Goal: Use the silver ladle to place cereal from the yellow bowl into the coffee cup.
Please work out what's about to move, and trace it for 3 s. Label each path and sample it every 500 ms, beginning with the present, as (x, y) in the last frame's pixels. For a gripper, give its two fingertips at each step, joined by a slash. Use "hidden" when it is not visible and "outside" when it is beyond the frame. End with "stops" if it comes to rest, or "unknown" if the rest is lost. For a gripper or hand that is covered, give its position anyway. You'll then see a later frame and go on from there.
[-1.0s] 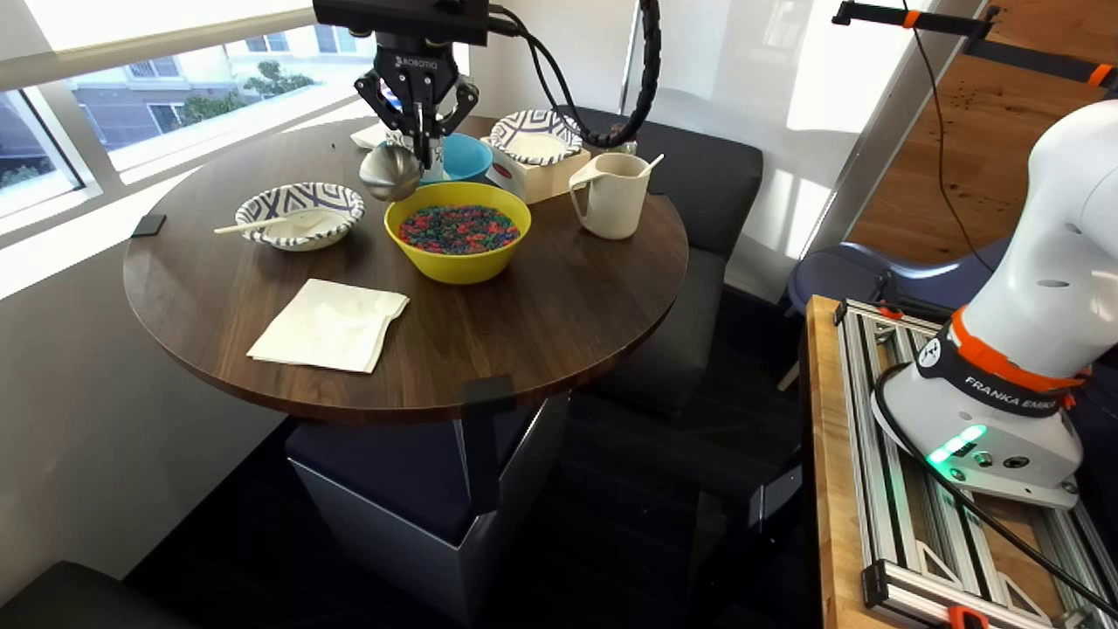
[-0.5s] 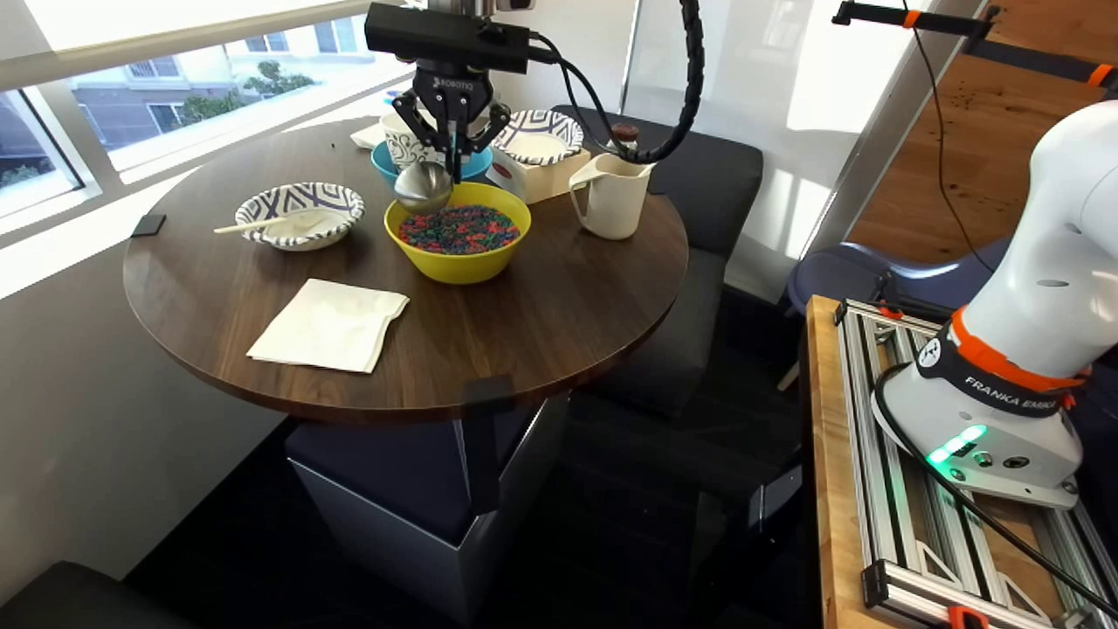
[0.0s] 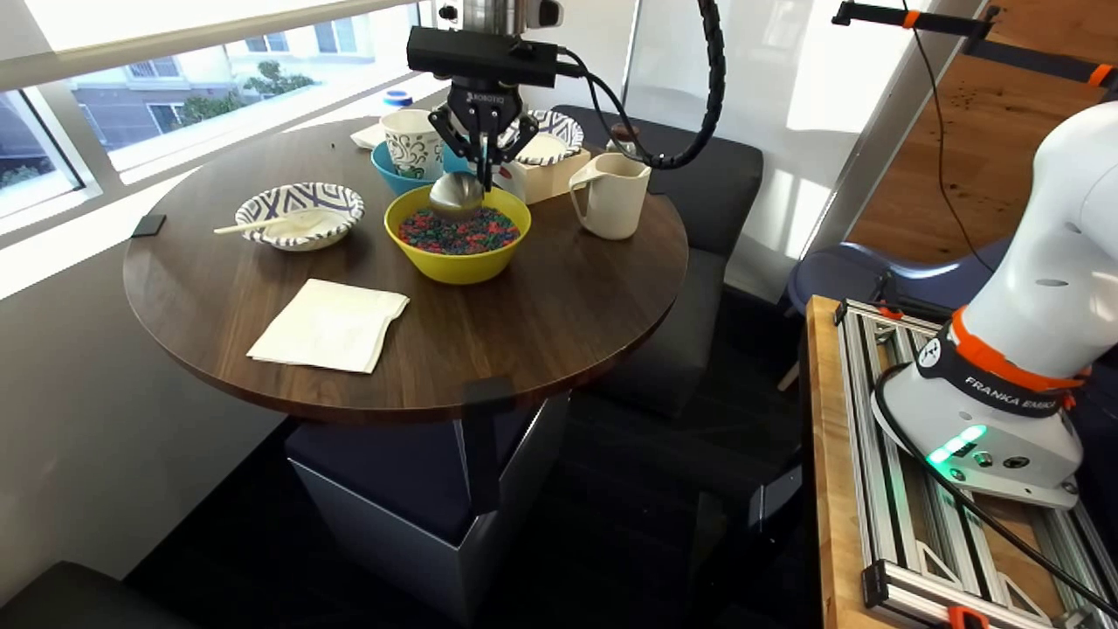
gripper: (487, 188)/(484, 188) (494, 195)/(492, 195) (497, 202)/(495, 201) (508, 190)/(473, 188) (525, 142)/(454, 139) (600, 80)/(540, 96) outside/(630, 20)

